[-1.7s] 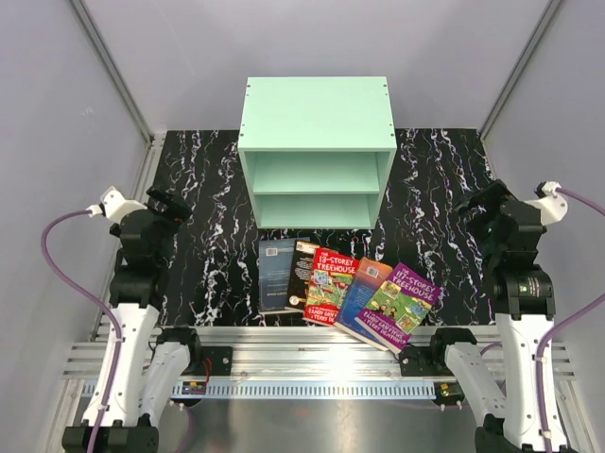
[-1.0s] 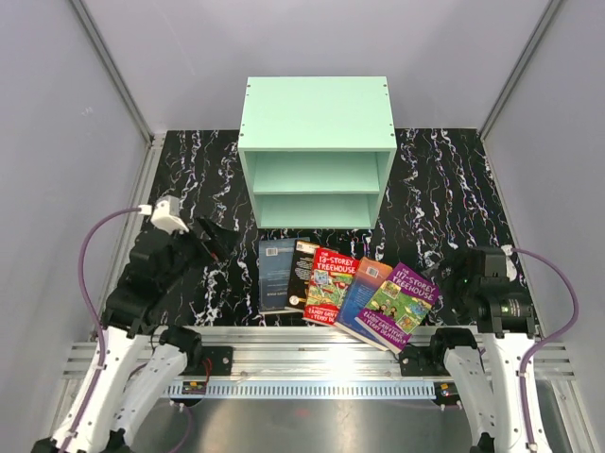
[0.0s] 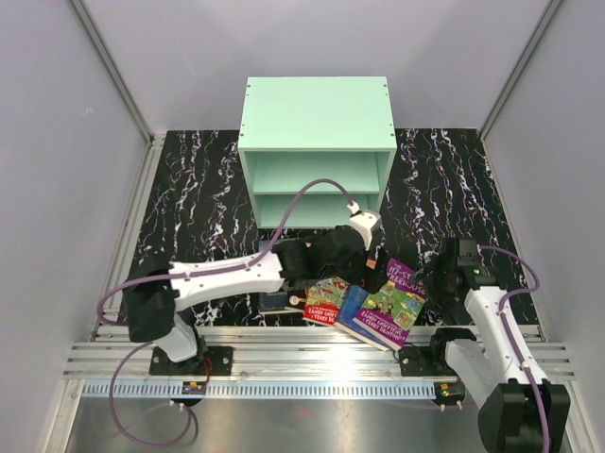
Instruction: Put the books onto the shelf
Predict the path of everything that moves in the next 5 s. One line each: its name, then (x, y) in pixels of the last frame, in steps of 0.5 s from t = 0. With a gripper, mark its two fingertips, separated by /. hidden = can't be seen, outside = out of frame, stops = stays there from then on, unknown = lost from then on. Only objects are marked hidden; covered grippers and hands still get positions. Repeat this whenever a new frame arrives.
purple Treehouse book: (393, 304) (385, 301) (376, 298) (369, 292) (376, 299) (374, 287) (369, 269) (365, 267) (362, 269) (358, 264) (352, 248)
blue and orange book: (372, 304) (370, 303) (367, 301) (361, 298) (368, 305) (375, 306) (381, 305) (379, 303) (373, 301) stops
robot's left gripper: (357, 263)/(386, 279) (367, 280)/(394, 296) (373, 280)/(400, 294) (335, 276)/(365, 288) (318, 278)/(347, 288) (320, 280)/(349, 289) (302, 273)/(330, 281) (294, 273)/(322, 280) (303, 271)/(325, 279) (334, 281)/(337, 282) (322, 279)/(327, 279)
robot's right gripper: (409, 284)/(423, 303) (390, 276)/(410, 298) (388, 282)/(394, 286) (391, 283)/(391, 283) (400, 291)/(400, 291) (395, 283)/(395, 283) (392, 259)/(392, 259) (388, 251)/(388, 251) (383, 258)/(383, 258) (379, 263)/(379, 263) (385, 253)/(407, 272)

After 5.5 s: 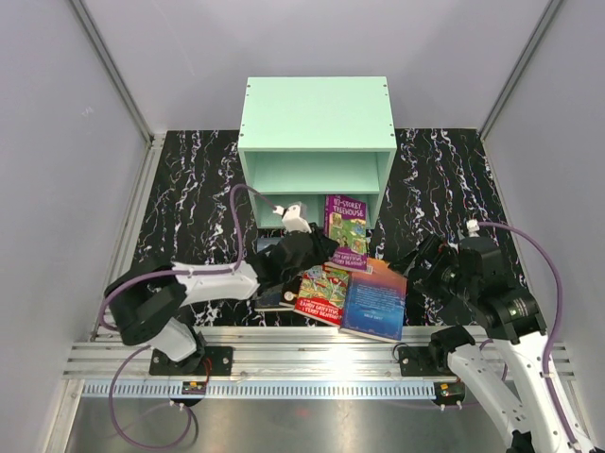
purple Treehouse book: (346, 232) (349, 228) (351, 226) (351, 225) (349, 216) (347, 203) stops
robot's left gripper: (331, 243)/(337, 242) (332, 237)/(360, 230) (309, 230)/(342, 226) (348, 273)/(349, 273) (340, 247)/(340, 247) (341, 235)/(341, 235) (313, 241)/(344, 242) (334, 269)/(364, 276) (353, 288)/(378, 294) (358, 286)/(382, 290) (360, 287)/(384, 291)
robot's right gripper: (391, 266)/(414, 284) (390, 272)/(413, 289) (387, 278)/(410, 295) (387, 281)/(410, 298) (386, 283)/(410, 300) (386, 284)/(410, 300) (386, 298)/(410, 315) (384, 296)/(411, 314) (390, 305)/(401, 313) (395, 307)/(403, 312) (395, 295)/(399, 298)

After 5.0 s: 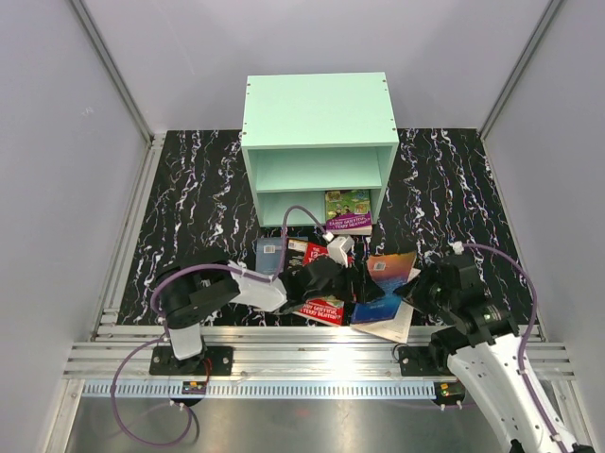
blue and orange book: (384, 294) (384, 293) (384, 291) (380, 296) (378, 294) (360, 274) (343, 253) (346, 236) stops
robot's left gripper: (361, 288)/(384, 293) (365, 298)/(376, 295) (367, 299)/(375, 293) (364, 301)/(369, 298) (361, 299)/(364, 298) (340, 273)/(345, 274) (331, 251)/(336, 253) (326, 235)/(332, 237) (313, 221)/(342, 219) (323, 232)/(350, 237) (346, 283)/(352, 285)
robot's right gripper: (395, 292)/(399, 295) (399, 286)/(402, 288) (400, 285)/(402, 287) (396, 296)/(397, 298) (392, 291)/(408, 308) (394, 288)/(414, 306) stops

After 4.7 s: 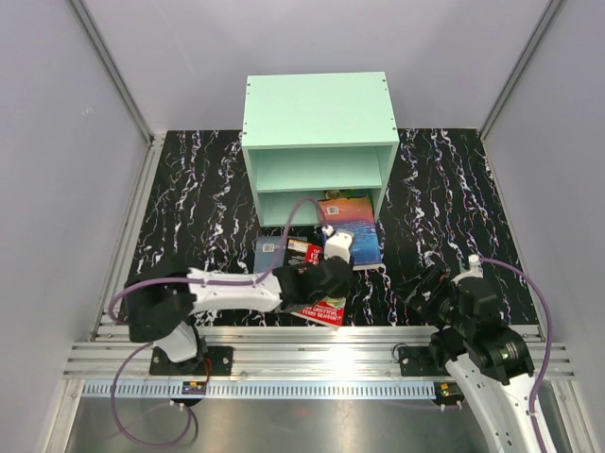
blue and orange book: (350, 234) (350, 233) (347, 214) (347, 202) (347, 193) stops
red Treehouse book: (321, 286) (321, 286) (321, 286) (322, 286) (322, 286) (322, 286) (323, 285) (323, 283) (323, 283) (338, 286) (357, 284)
robot's left gripper: (344, 274)/(352, 277) (350, 274)/(354, 276) (339, 252)/(341, 252) (345, 235)/(347, 235) (346, 224)/(351, 225) (318, 239)/(351, 244) (284, 271)/(316, 278) (301, 271)/(330, 276) (302, 275)/(318, 276) (299, 286)/(314, 288) (307, 288)/(321, 289)
robot's right gripper: (393, 288)/(413, 304) (393, 288)/(414, 304) (393, 289)/(414, 304) (393, 289)/(414, 304) (393, 290)/(414, 305) (376, 302)/(396, 318) (362, 289)/(379, 305) (333, 278)/(350, 292) (329, 278)/(331, 280) (341, 280)/(342, 281) (365, 278)/(367, 280)

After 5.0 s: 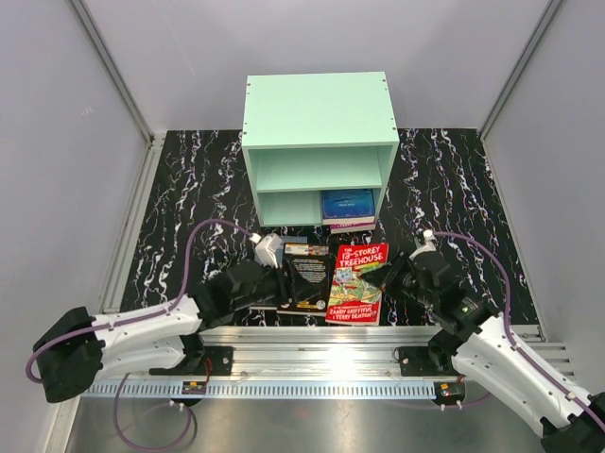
red Treehouse book: (357, 284) (357, 282) (367, 270) (378, 254) (361, 208) (357, 192) (346, 180) (345, 177) stops
robot's left gripper: (306, 288)/(319, 289) (329, 295)/(341, 296) (345, 296)/(347, 296) (358, 283)/(360, 283) (344, 227)/(347, 227) (337, 211)/(341, 211) (332, 195)/(335, 194) (323, 189)/(350, 177) (313, 192)/(341, 179) (274, 222)/(304, 216) (267, 286)/(294, 284)
robot's right gripper: (364, 277)/(366, 279) (365, 277)/(367, 278) (367, 272)/(369, 273) (370, 261)/(387, 275) (402, 266)/(418, 279) (400, 277)/(417, 290) (391, 277)/(408, 290) (390, 276)/(407, 289) (375, 270)/(393, 283) (364, 267)/(381, 279) (345, 282)/(363, 296)

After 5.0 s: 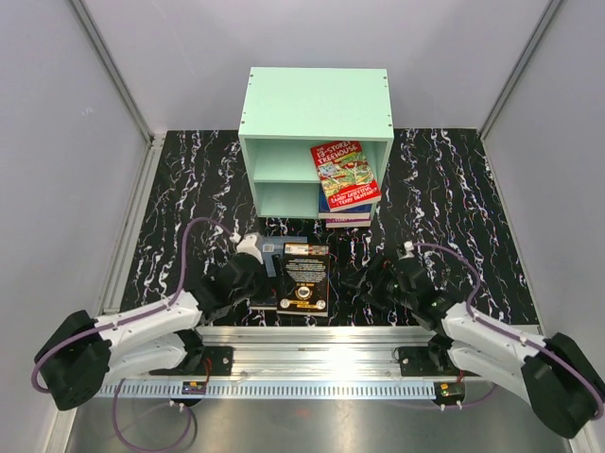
red Treehouse book: (345, 175) (345, 175) (345, 175) (345, 175) (345, 175) (345, 175) (345, 175) (345, 174) (344, 174) (343, 158) (345, 139)
black book: (303, 279) (317, 279) (314, 277) (327, 251) (340, 225) (340, 195) (344, 188) (350, 185) (347, 172) (346, 171) (347, 194)
robot's left gripper: (268, 285)/(295, 283) (294, 283)/(319, 282) (307, 290)/(314, 289) (307, 285)/(311, 286) (337, 243)/(341, 244) (331, 211)/(335, 210) (342, 202)/(344, 200) (347, 197)/(349, 195) (338, 183)/(342, 178) (338, 184)/(353, 167) (337, 189)/(354, 172)
robot's right gripper: (344, 281)/(362, 295) (325, 269)/(341, 283) (323, 274)/(333, 284) (338, 280)/(349, 290) (375, 287)/(388, 297) (374, 284)/(387, 294) (366, 277)/(378, 287) (362, 274)/(373, 281) (350, 243)/(358, 246) (349, 214)/(349, 214) (348, 228)/(348, 228)

